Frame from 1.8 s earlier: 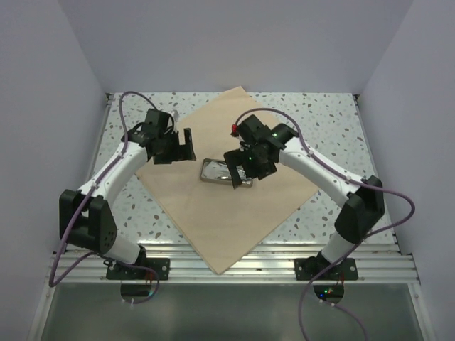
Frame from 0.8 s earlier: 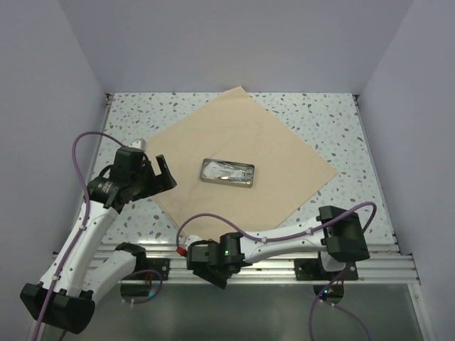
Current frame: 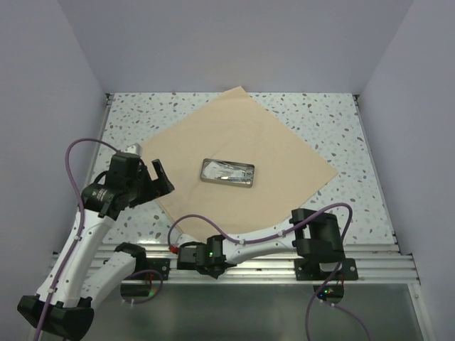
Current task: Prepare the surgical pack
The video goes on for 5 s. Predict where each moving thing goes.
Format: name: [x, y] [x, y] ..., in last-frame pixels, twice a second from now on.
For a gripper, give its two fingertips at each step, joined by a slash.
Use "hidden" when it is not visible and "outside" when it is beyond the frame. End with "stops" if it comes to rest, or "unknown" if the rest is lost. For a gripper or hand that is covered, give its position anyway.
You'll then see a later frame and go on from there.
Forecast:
beige wrap cloth: [231, 176] [232, 169] [232, 162] [232, 154] stops
robot's left gripper: [149, 197]/[173, 187] [150, 197]/[174, 187] [151, 160]/[176, 155] [149, 151]/[174, 146] [140, 150]/[165, 145] [139, 151]/[164, 146] [138, 153]/[163, 149] [138, 153]/[162, 149] [137, 153]/[161, 149] [130, 158]/[154, 152] [117, 168]/[139, 157]
robot's right gripper: [214, 268]/[217, 263] [218, 237]/[218, 236] [220, 151]/[221, 151] [228, 136]/[229, 135] [231, 139]/[232, 138] [234, 135]/[234, 135] [235, 138]/[235, 138] [233, 135]/[234, 135] [233, 135]/[234, 135] [230, 132]/[243, 128] [241, 119]/[246, 119]

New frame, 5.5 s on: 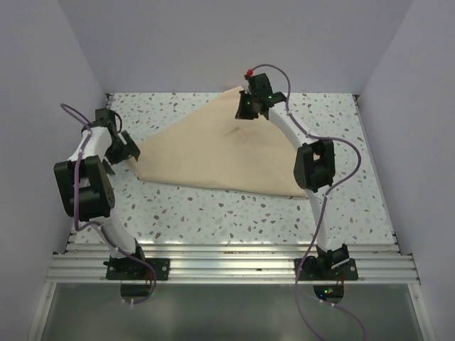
beige wrap cloth: [232, 152] [232, 152] [232, 152] [237, 152] [244, 152] [251, 151] stops
robot's left gripper: [115, 173]/[136, 160] [119, 171]/[137, 159] [127, 164]/[141, 154] [136, 158]/[136, 158] [156, 135]/[156, 135] [215, 140]/[215, 140] [230, 147]/[230, 147] [232, 148]/[239, 147] [222, 145]/[237, 143] [190, 158]/[203, 155] [194, 165]/[203, 163]
robot's right gripper: [236, 117]/[237, 117] [233, 134]/[233, 134] [232, 136]/[233, 136] [232, 136]/[232, 136] [232, 137]/[233, 137] [233, 138]/[233, 138] [233, 138]/[233, 138] [240, 140]/[241, 140] [256, 128]/[264, 133] [247, 154]/[263, 168] [237, 156]/[249, 172]

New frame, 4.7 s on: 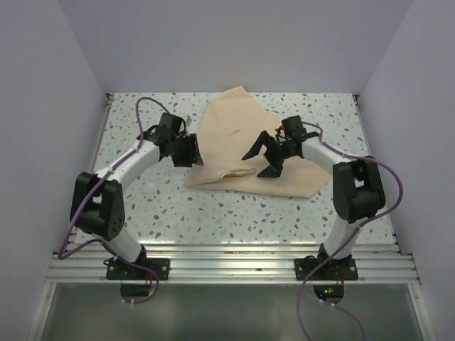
robot's left gripper: [192, 165]/[202, 163] [195, 166]/[203, 164] [197, 166]/[205, 165] [201, 169]/[208, 168] [207, 174]/[213, 173] [209, 177]/[214, 176] [209, 178]/[216, 177] [211, 169]/[217, 169] [197, 165]/[203, 165] [191, 164]/[198, 164] [191, 165]/[198, 165]
robot's right gripper: [243, 159]/[257, 175] [239, 161]/[251, 176] [237, 162]/[248, 177] [239, 156]/[240, 156] [246, 163]/[247, 164] [248, 167]/[252, 169] [243, 152]/[263, 158] [280, 148]/[293, 155] [326, 165]/[339, 173] [325, 170]/[337, 176] [332, 169]/[334, 171]

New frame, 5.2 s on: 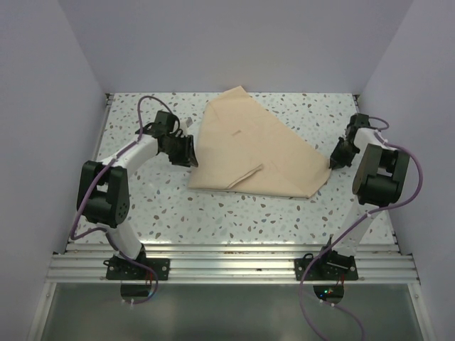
beige wrap cloth: [250, 151] [244, 148] [239, 146] [233, 144] [229, 143] [228, 142] stops
robot's left gripper: [191, 165]/[198, 165] [205, 161]/[211, 160] [235, 171]/[240, 170] [236, 173]/[240, 172] [235, 174]/[240, 173] [231, 172]/[237, 171] [182, 156]/[190, 153] [180, 171]/[188, 168] [182, 175]/[190, 172] [184, 176]/[191, 173] [177, 174]/[185, 171]
robot's right gripper: [331, 168]/[331, 168] [300, 141]/[301, 141] [274, 127]/[275, 127] [260, 118]/[260, 118] [242, 112]/[242, 112] [236, 117]/[236, 117] [220, 123]/[221, 123] [209, 129]/[209, 129] [200, 133]/[200, 134] [192, 135]/[192, 135] [190, 140]/[190, 140]

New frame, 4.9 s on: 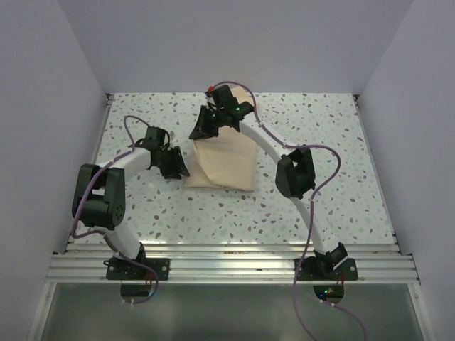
beige wrap cloth: [225, 142] [225, 142] [225, 142] [225, 142] [225, 142] [225, 142] [225, 142] [223, 145] [223, 153] stops
robot's left gripper: [181, 177]/[189, 174] [170, 171]/[179, 169] [178, 155]/[186, 153] [193, 157]/[197, 155] [193, 159]/[197, 157] [194, 142]/[199, 140] [208, 132]/[208, 132] [200, 146]/[200, 146] [196, 159]/[196, 159] [197, 142]/[200, 141] [194, 144]/[197, 143]
robot's right gripper: [190, 138]/[191, 138] [189, 148]/[191, 149] [200, 143]/[206, 145] [205, 147]/[205, 147] [227, 149]/[227, 149] [233, 139]/[233, 139] [238, 140]/[238, 140] [243, 151]/[243, 151] [243, 159]/[243, 159] [235, 133]/[235, 133] [238, 139]/[239, 140]

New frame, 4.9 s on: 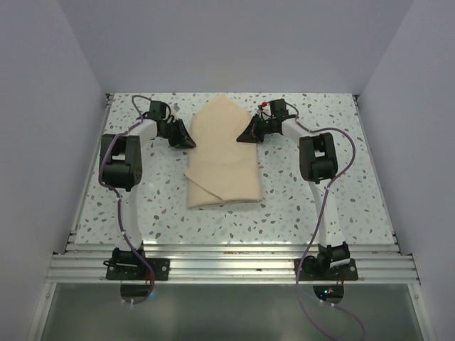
robot's left gripper: [193, 146]/[196, 145] [199, 130]/[202, 128] [200, 126]/[202, 124] [193, 136]/[197, 132] [193, 151]/[196, 149] [193, 148]/[196, 145] [190, 143]/[194, 140] [186, 126]/[194, 121] [194, 118]/[197, 117] [196, 116]/[196, 116] [190, 130]/[190, 130]
robot's right gripper: [238, 140]/[238, 141] [239, 132]/[239, 133] [243, 126]/[243, 127] [250, 139]/[250, 139] [251, 149]/[252, 149] [252, 144]/[253, 144] [254, 141]/[258, 144] [250, 115]/[260, 122] [241, 116]/[246, 119] [244, 119]/[244, 119] [250, 127]/[251, 127]

